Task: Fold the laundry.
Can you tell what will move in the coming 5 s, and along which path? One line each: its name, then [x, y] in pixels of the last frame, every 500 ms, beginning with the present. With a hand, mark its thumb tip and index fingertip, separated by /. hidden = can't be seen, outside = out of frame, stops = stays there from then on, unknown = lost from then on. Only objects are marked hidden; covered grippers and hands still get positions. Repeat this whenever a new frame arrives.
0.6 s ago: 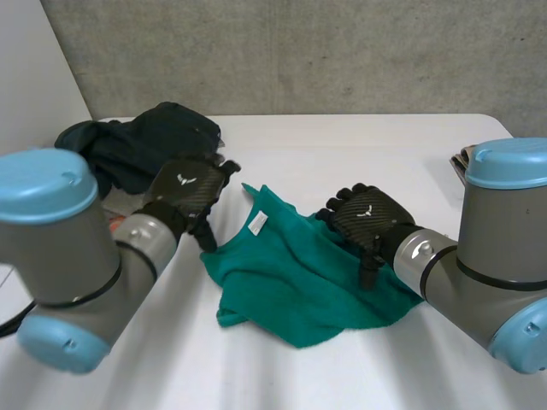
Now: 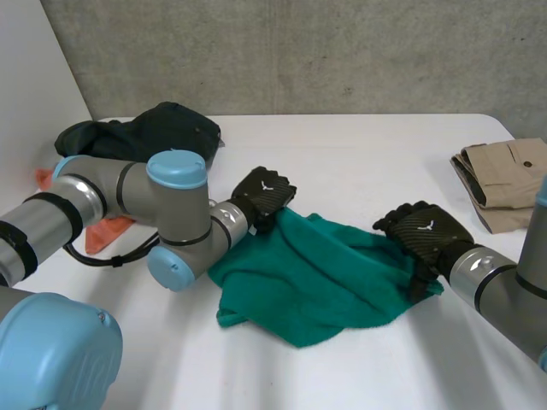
green towel: [311, 273] [307, 272] [303, 271] [299, 270] [301, 217] [309, 170] [316, 217] [313, 210] [312, 190] [308, 237] [295, 30]
left robot hand: [266, 230]/[291, 196] [254, 245]/[282, 207] [243, 261]/[272, 218] [232, 275]/[262, 228] [203, 235]/[227, 193] [180, 198]/[192, 166] [191, 231]/[202, 202] [185, 196]/[192, 174] [154, 187]/[160, 166] [155, 193]/[163, 176] [121, 42]/[127, 20]
right robot hand: [414, 299]/[375, 226] [398, 277]/[354, 211] [383, 254]/[332, 196] [356, 235]/[307, 190] [356, 191]/[335, 167] [431, 165]/[410, 123] [444, 229]/[406, 172] [440, 262]/[405, 223] [473, 191]/[455, 169] [467, 202]/[444, 183] [491, 40]/[475, 17]

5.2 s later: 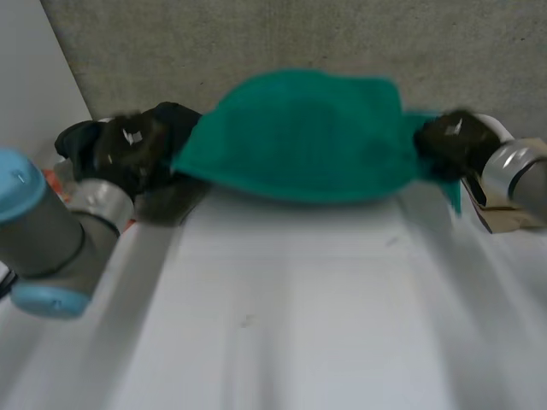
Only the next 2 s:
green towel: [308, 141] [318, 204] stops
left robot hand: [165, 179]/[171, 161] [158, 212]/[165, 190] stops
right robot hand: [436, 174]/[421, 151] [463, 245]/[437, 187] [451, 260]/[428, 219] [445, 265]/[425, 232] [442, 250]/[425, 224]

